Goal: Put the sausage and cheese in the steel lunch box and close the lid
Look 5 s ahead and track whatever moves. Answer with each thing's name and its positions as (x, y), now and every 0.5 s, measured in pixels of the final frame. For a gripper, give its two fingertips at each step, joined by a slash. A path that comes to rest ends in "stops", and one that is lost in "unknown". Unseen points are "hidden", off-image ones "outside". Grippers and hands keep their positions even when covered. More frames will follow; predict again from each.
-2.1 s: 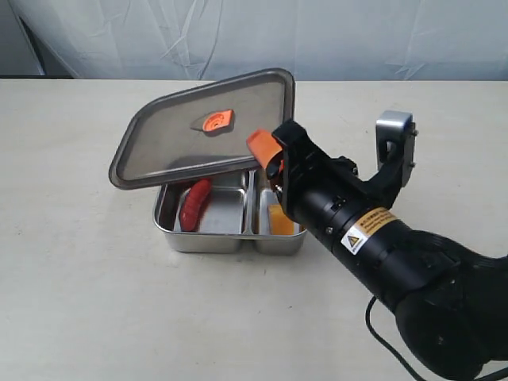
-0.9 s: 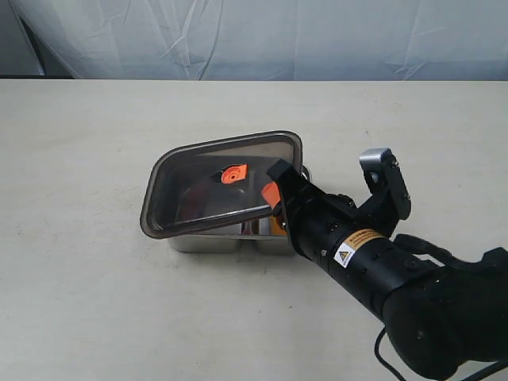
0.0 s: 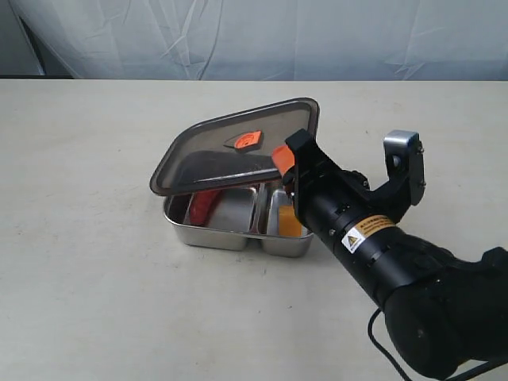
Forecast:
dark transparent lid with orange valve: (237, 148) (240, 168) (241, 175) (242, 180) (245, 186) (245, 189) (245, 191) (246, 188) (245, 191) stops
robot's right gripper: (280, 151)/(284, 160) (285, 174)/(290, 183) (291, 196)/(297, 206) (293, 200)/(301, 211) (283, 200)/(308, 224) (284, 211)/(313, 233) (288, 227)/(321, 246) (294, 245)/(330, 260) (290, 218)/(325, 235) (279, 237)/(316, 251) (277, 221)/(315, 232)

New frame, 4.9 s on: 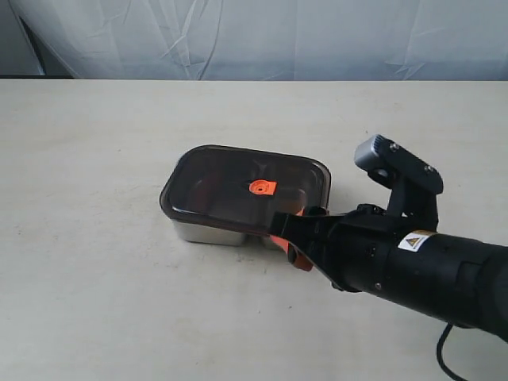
robot's left gripper: outside outside (105, 141)/(106, 142) (105, 136)/(106, 136) (105, 137)/(106, 137) (105, 137)/(106, 137) (105, 138)/(106, 139) (105, 141)/(106, 141) (105, 141)/(106, 141) (105, 141)/(106, 141) (110, 138)/(110, 138)
robot's right gripper: (276, 230)/(314, 242) (368, 165)/(369, 165) (344, 176)/(345, 176) (332, 167)/(333, 167) (328, 172)/(328, 172) (330, 175)/(330, 175) (336, 173)/(337, 173) (342, 167)/(343, 167) (337, 184)/(337, 184) (323, 184)/(323, 184) (352, 177)/(353, 177)

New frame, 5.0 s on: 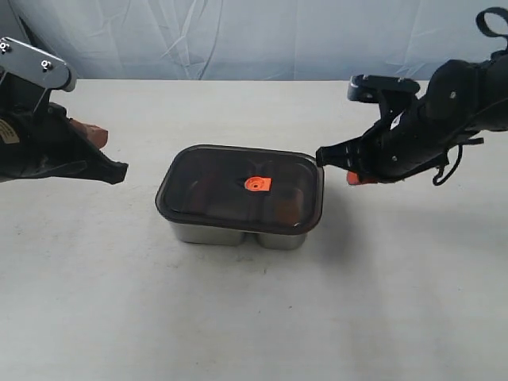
robot's left gripper: (110, 138)/(110, 138) (191, 190)/(191, 191) (196, 195)/(196, 195) (189, 177)/(190, 178) (203, 206)/(203, 207) (207, 219)/(208, 219) (209, 216)/(210, 216) (195, 195)/(195, 195) (152, 171)/(152, 171) outside outside
robot's right gripper: (352, 177)/(353, 177) (297, 162)/(298, 162) (286, 186)/(287, 186) (291, 184)/(291, 184) (270, 202)/(271, 202) (270, 206)/(270, 206) (271, 199)/(271, 199) (280, 147)/(281, 147) (311, 116)/(312, 116) (395, 180)/(395, 179) (402, 215)/(402, 215)

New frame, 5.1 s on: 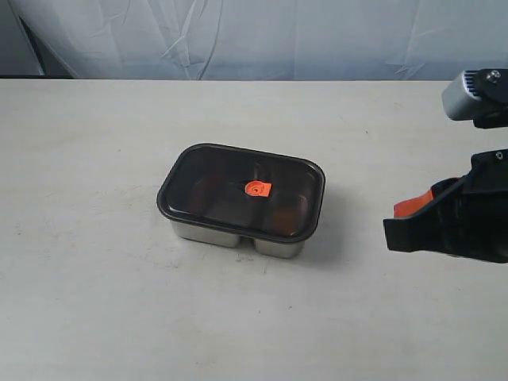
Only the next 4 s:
robot's right gripper: (402, 215)/(402, 215) (400, 214)/(401, 214) (400, 214)/(400, 214) (409, 213)/(410, 213) outside outside stops

